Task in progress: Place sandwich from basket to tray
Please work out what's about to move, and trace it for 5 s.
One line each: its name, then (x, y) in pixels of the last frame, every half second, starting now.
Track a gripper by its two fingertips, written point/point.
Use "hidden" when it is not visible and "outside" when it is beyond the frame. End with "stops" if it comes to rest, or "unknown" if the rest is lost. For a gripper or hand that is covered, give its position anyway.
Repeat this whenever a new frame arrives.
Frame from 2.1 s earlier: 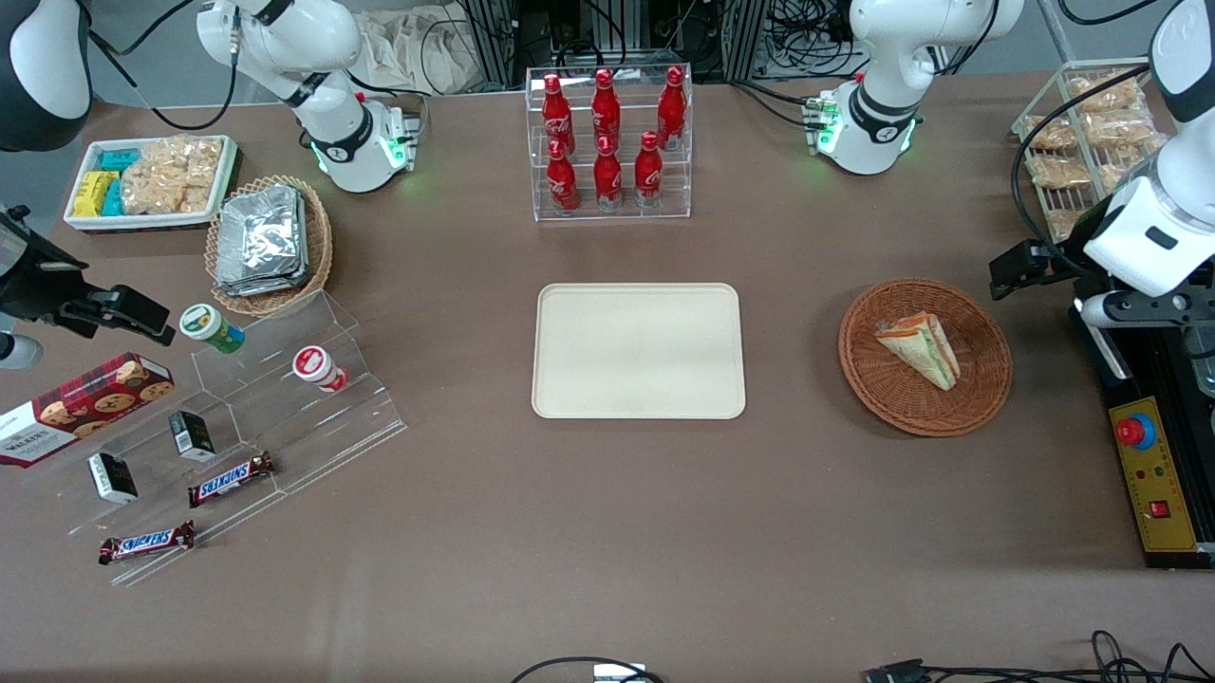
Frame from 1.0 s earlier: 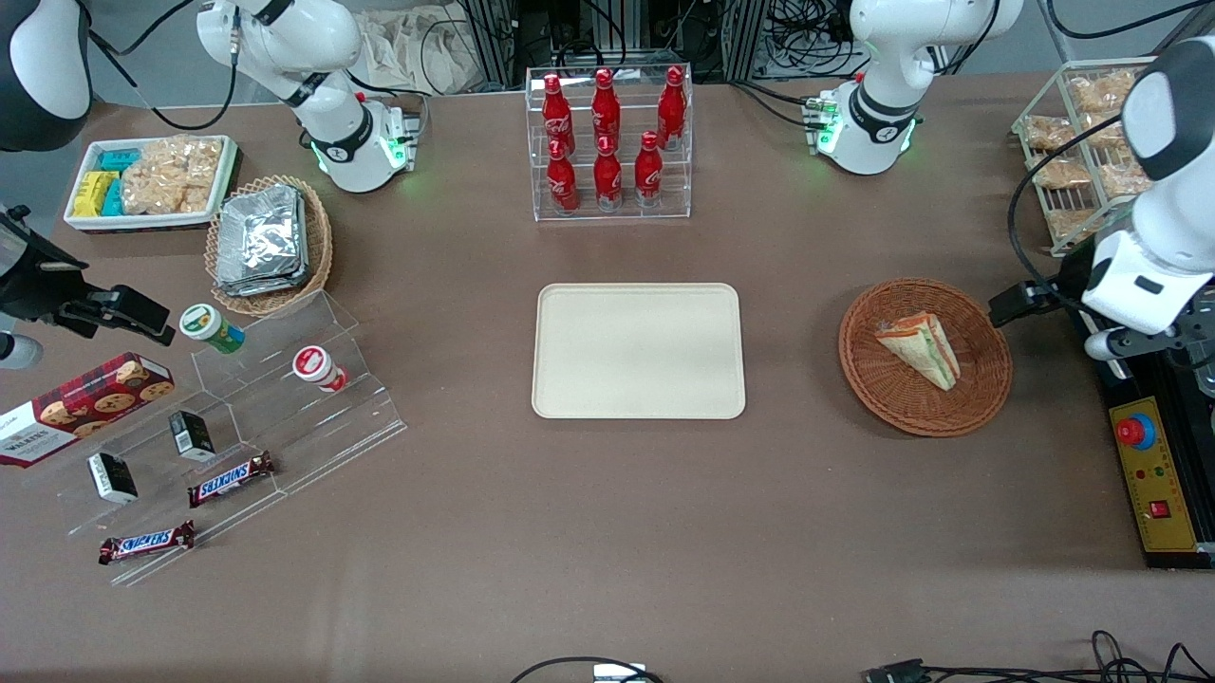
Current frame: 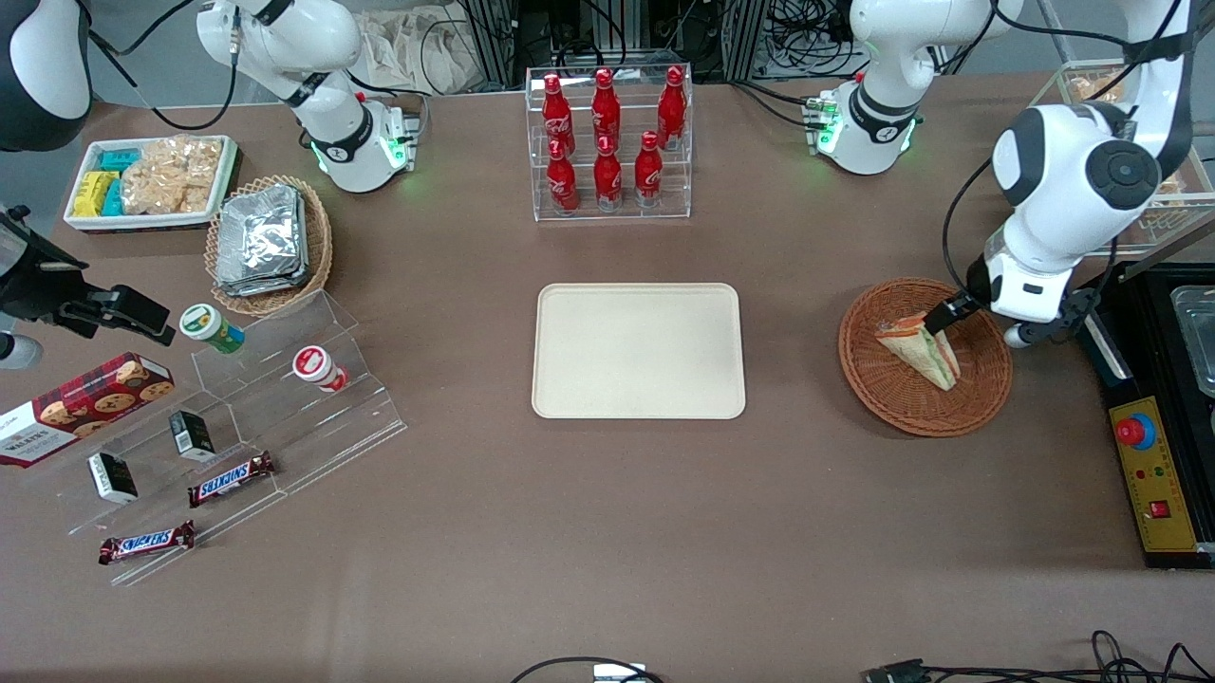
triangular sandwich: (923, 349) (923, 349) (923, 349) (929, 349) (935, 349) (941, 349) (956, 339) (920, 341) (854, 340) (792, 342) (737, 351)
gripper: (931, 330)/(976, 304) (924, 330)/(964, 304) (920, 340)/(958, 313) (910, 347)/(945, 319) (910, 347)/(931, 330) (928, 340)/(936, 335) (953, 320)/(965, 317) (920, 317)/(933, 318) (862, 311)/(875, 313) (771, 309)/(783, 311) (719, 323)/(730, 325)

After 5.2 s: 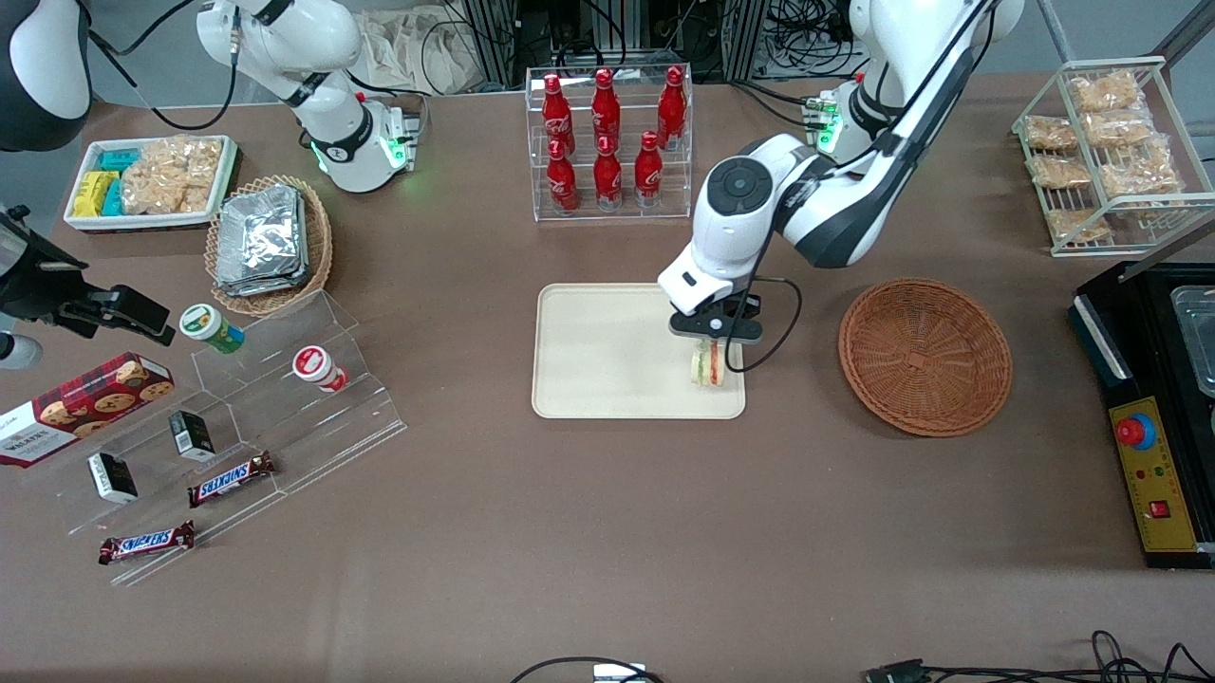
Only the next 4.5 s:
gripper: (703, 326)/(714, 327) (694, 332)/(704, 334) (692, 332)/(703, 333) (685, 330)/(709, 333) (672, 333)/(721, 338) (707, 371)/(760, 365) (776, 406)/(834, 387) (831, 400)/(894, 382) (923, 363)/(994, 353) (1004, 302)/(1082, 298)

